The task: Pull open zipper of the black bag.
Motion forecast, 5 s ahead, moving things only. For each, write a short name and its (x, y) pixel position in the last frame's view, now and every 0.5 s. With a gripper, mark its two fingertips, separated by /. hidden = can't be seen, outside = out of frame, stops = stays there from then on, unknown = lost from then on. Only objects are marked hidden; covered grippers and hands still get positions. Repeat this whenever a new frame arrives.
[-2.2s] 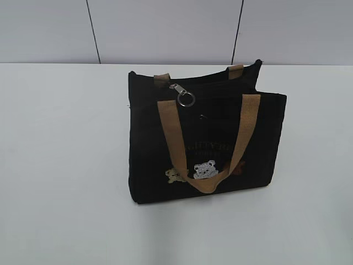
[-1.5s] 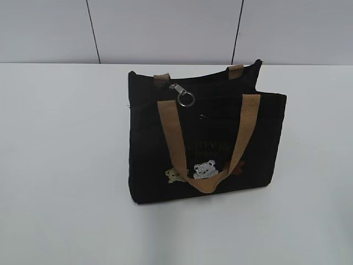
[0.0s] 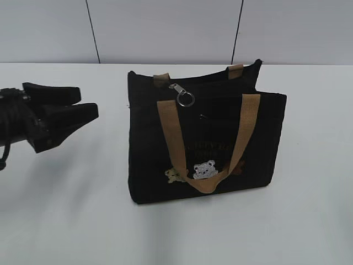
robot's left gripper: (79, 94)/(95, 109) (116, 86)/(122, 104) (140, 88)/(143, 106) (141, 86)/(144, 101) (142, 94)/(143, 96) (142, 94)/(143, 95) (142, 94)/(143, 95) (142, 94)/(143, 95) (142, 96)/(143, 97) (142, 97)/(143, 98) (142, 100)/(142, 101)
robot's right gripper: outside outside outside outside outside outside outside outside outside (274, 85)/(284, 62) (200, 96)/(206, 68)

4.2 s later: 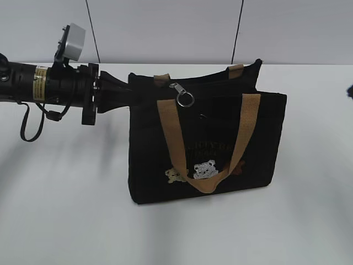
silver zipper pull with ring: (183, 95) (182, 95) (181, 95) (181, 96) hidden hidden hidden hidden (176, 83) (192, 78) (211, 73)
robot's left gripper: (142, 96)/(143, 98) (142, 97)/(143, 99) (142, 100)/(142, 101) (142, 100)/(142, 101) (142, 104)/(142, 105) stops
robot's right gripper: outside (233, 85)/(240, 60) (197, 100)/(202, 73) (183, 121)/(184, 92) (181, 124)/(181, 95) (180, 120)/(180, 96) (179, 106)/(179, 104) (174, 85)/(174, 85) (173, 78)/(173, 78) (194, 71)/(194, 71) (224, 63)/(224, 63)

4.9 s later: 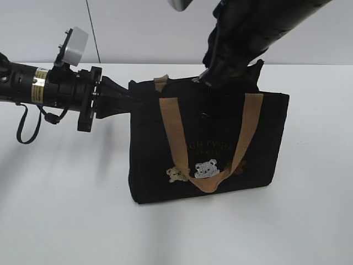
silver zipper pull with ring: (204, 75) (234, 68) (264, 62) (260, 70) (256, 77) (252, 84) stops
robot's left gripper: (143, 104)/(143, 105) (142, 104)/(142, 105) (142, 105)/(142, 106) (142, 94)/(143, 101) (137, 82)/(138, 96) (97, 43)/(105, 58) (75, 33)/(88, 43) (15, 49)/(36, 48) (18, 78)/(42, 79) (7, 82)/(31, 82) (1, 83)/(25, 84)
robot's right gripper: (212, 64)/(212, 64) (263, 58)/(263, 58) (268, 54)/(268, 54) (262, 56)/(270, 50) (255, 51)/(274, 36) (263, 35)/(284, 20) (269, 26)/(290, 10) (270, 29)/(292, 13) (282, 36)/(306, 25) outside outside

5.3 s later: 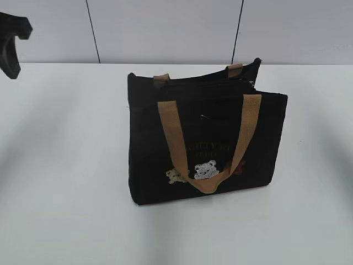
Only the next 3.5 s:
robot's left gripper: outside/(17, 73) outside outside stops

